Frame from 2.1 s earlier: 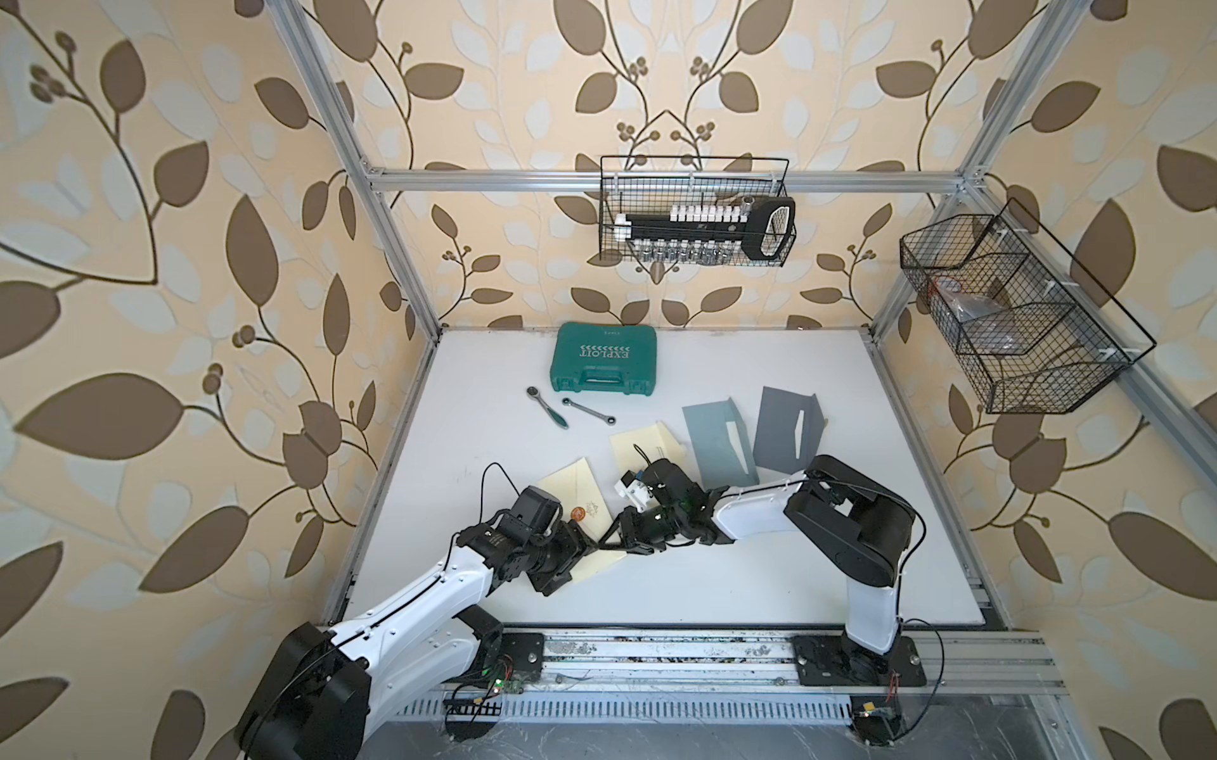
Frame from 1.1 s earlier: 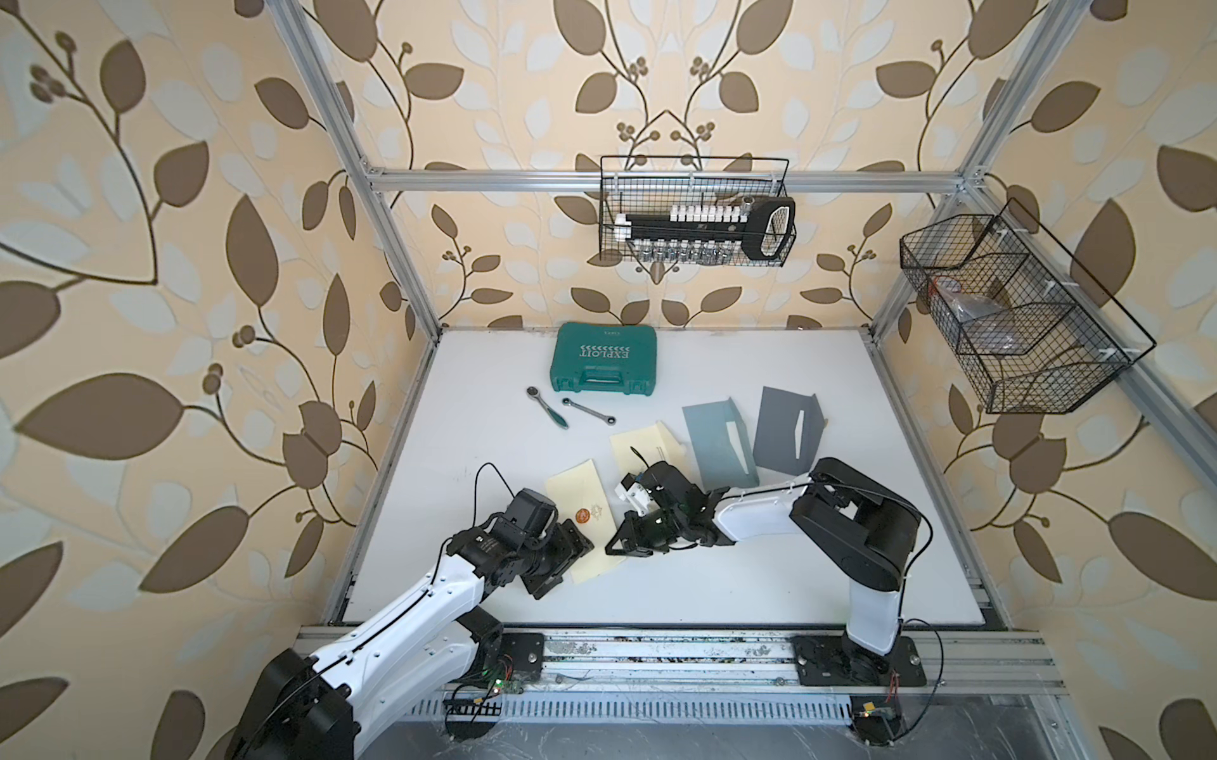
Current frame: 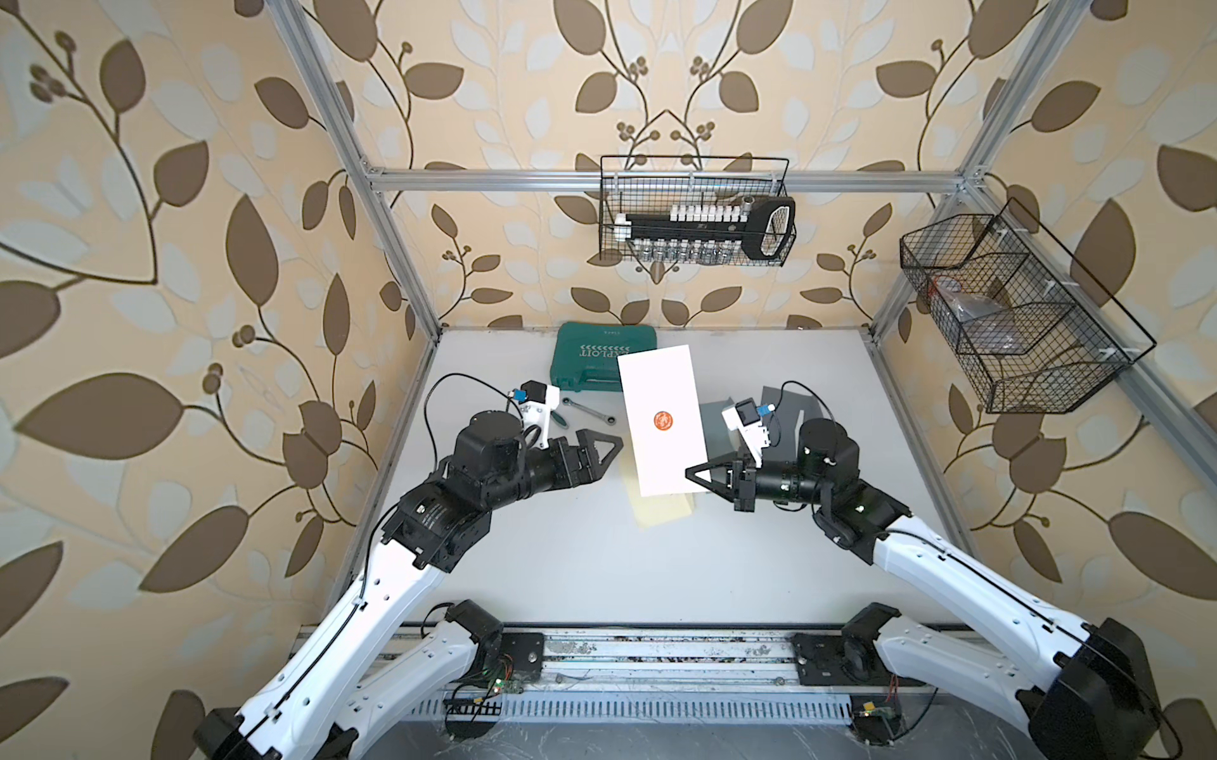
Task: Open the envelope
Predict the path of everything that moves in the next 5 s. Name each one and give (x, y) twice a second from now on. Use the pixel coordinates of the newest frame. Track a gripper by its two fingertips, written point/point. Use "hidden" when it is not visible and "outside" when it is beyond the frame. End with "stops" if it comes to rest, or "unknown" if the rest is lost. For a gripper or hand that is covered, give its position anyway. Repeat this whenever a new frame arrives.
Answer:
cream envelope with red seal: (664, 420) (666, 430) (656, 434) (646, 443) (646, 441) (646, 441) (644, 452) (641, 464) (640, 476) (652, 480) (662, 485)
robot's left gripper: (582, 451)/(620, 443) (606, 424)/(634, 410) (621, 421)/(640, 409) (626, 418)/(640, 409) (627, 418)/(635, 413) (629, 416)/(631, 414) (627, 421)/(627, 420) (620, 439)/(621, 439) (638, 459)/(639, 460) (667, 468)/(669, 468) (667, 469)/(668, 469)
robot's right gripper: (686, 474)/(687, 473) (693, 482)/(693, 481) (684, 487)/(684, 487) (677, 492)/(677, 491) (676, 490)/(676, 489) (676, 489)/(676, 489) (676, 490)/(678, 486) (704, 463)/(723, 464) (727, 447)/(749, 469) (699, 459)/(725, 471) (686, 464)/(715, 474)

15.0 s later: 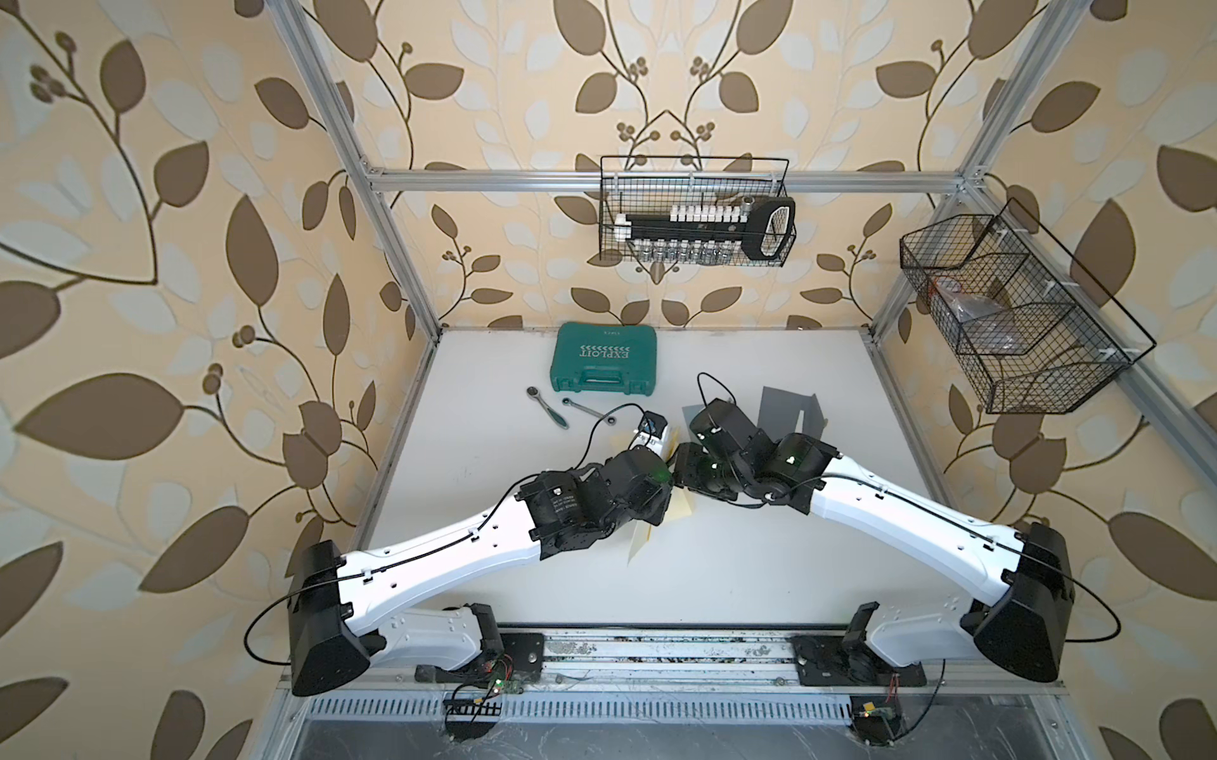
cream envelope with red seal: (652, 488) (652, 488) (652, 490) (652, 490) (652, 489) (662, 488) (633, 462) (641, 456) (649, 451) stops
robot's left gripper: (659, 476)/(660, 476) (660, 476)/(661, 477) (661, 477)/(662, 478) (662, 479)/(663, 479) (661, 479)/(663, 479) (657, 472)/(659, 473) (618, 444)/(619, 444) (623, 436)/(624, 435) (631, 428)/(632, 428) (630, 428)/(630, 428) (615, 438)/(623, 433)
robot's right gripper: (664, 469)/(690, 478) (668, 470)/(691, 478) (667, 472)/(683, 478) (669, 474)/(674, 476) (672, 474)/(674, 475) (689, 467)/(701, 471) (704, 465)/(733, 467) (674, 479)/(695, 473) (676, 474)/(691, 471) (691, 460)/(694, 461) (693, 463)/(693, 463)

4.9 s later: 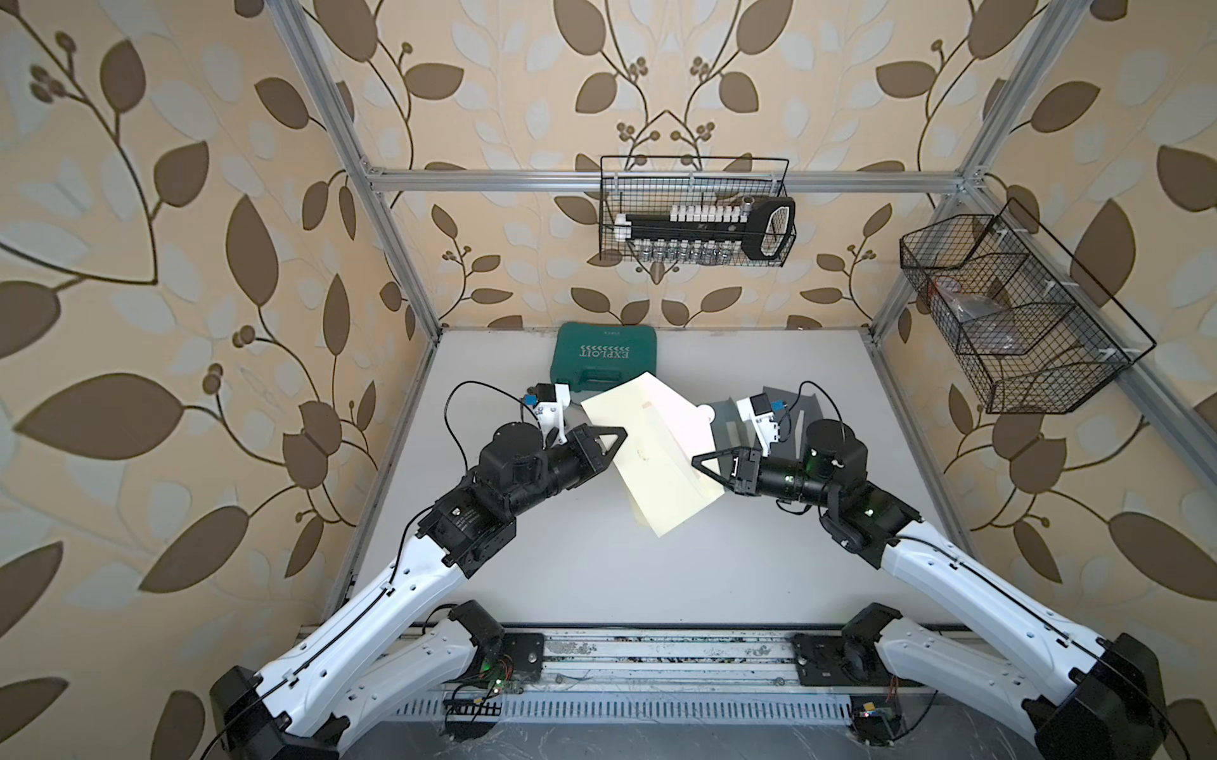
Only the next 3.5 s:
cream envelope with red seal: (654, 452) (652, 469) (584, 511) (580, 519) (577, 527) stops
robot's left gripper: (622, 433)/(624, 432) (557, 465)/(588, 442) (499, 484)/(534, 456) (498, 485)/(537, 456) (512, 483)/(551, 455) (507, 477)/(552, 451) (502, 450)/(555, 433) (445, 458)/(492, 441)
robot's right gripper: (693, 461)/(693, 462) (679, 475)/(680, 475) (605, 507)/(606, 507) (614, 522)/(618, 522) (606, 532)/(612, 532) (645, 488)/(675, 482) (771, 436)/(827, 438) (810, 449)/(861, 459)

